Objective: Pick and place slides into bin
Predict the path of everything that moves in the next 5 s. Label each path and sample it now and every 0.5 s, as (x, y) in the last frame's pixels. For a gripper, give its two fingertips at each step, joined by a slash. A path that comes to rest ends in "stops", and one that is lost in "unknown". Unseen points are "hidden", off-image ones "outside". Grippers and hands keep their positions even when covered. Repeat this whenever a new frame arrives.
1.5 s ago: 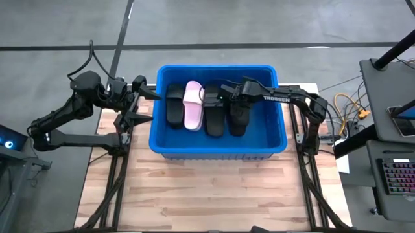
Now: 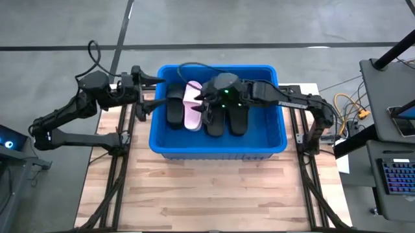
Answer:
robot's left gripper: (165, 81)/(167, 99) (173, 71)/(179, 88) (187, 67)/(194, 84) (189, 68)/(195, 84) (192, 71)/(197, 88) (206, 88)/(207, 93) (212, 94)/(212, 94) (198, 113)/(198, 113) (177, 120)/(177, 120) (168, 124)/(168, 124) (163, 130)/(163, 130)
robot's right gripper: (193, 107)/(195, 99) (218, 115)/(218, 115) (262, 113)/(262, 113) (272, 118)/(272, 118) (271, 120)/(271, 120) (271, 118)/(271, 118) stops

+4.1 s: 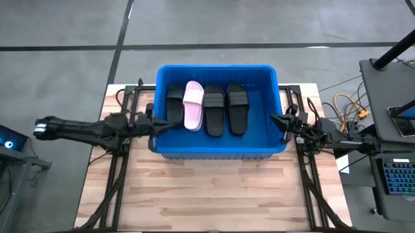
robot's left gripper: (175, 124)/(175, 124) (166, 123)/(166, 123) (162, 132)/(162, 132) stops
robot's right gripper: (271, 115)/(271, 115) (271, 115)/(271, 115) (269, 116)/(269, 116) (267, 123)/(267, 123) (266, 128)/(266, 128) (268, 130)/(268, 130) stops

